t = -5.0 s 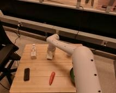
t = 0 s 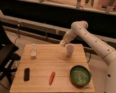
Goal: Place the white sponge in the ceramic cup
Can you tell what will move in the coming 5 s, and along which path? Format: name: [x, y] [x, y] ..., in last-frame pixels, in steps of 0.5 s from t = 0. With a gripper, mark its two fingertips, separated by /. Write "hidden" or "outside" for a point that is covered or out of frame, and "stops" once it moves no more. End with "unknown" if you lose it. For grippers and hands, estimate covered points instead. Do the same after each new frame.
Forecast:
white sponge: [63, 43] [63, 44] [64, 44] [64, 44] [64, 44] [65, 44] [65, 44] [65, 44] [66, 45] stops
robot's right gripper: [66, 42]/[65, 41] [66, 42]/[66, 41] [67, 42]/[67, 42] [68, 43]/[67, 42] [68, 43]/[68, 42] [69, 43]/[68, 43] [69, 43]/[68, 43] [69, 43]/[69, 43] stops

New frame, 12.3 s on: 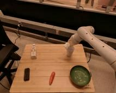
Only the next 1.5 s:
robot's right gripper: [71, 46]/[69, 43] [71, 45]/[71, 44] [73, 47]/[70, 42] [75, 49]/[69, 39]

